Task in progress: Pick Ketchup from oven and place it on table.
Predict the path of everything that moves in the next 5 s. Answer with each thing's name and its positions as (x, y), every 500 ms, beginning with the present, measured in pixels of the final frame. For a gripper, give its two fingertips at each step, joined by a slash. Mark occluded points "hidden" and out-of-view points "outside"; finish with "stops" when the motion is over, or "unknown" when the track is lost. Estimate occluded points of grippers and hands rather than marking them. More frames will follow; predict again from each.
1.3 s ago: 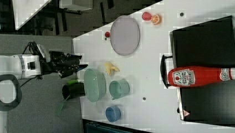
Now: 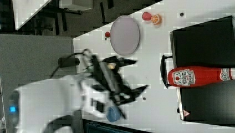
red plush ketchup bottle: (201, 76) (201, 76) (200, 75) (182, 72) (143, 65) (104, 58) (114, 63) (132, 68) (150, 74) (152, 73) (151, 72)
black two-finger gripper: (137, 61)/(148, 86) (173, 60)/(178, 85) (184, 62)/(187, 83) (165, 64)/(169, 79) (132, 63)/(137, 73) (99, 62)/(105, 67) (107, 64)/(114, 71) (120, 65)/(127, 75) (133, 67)/(140, 79) (104, 65)/(110, 81) (76, 63)/(83, 83)

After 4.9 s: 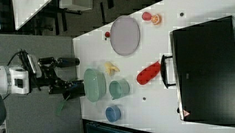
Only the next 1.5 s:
black two-finger gripper: (75, 62)/(82, 83) (79, 64)/(86, 83) (79, 65)/(86, 84) (76, 65)/(82, 85)

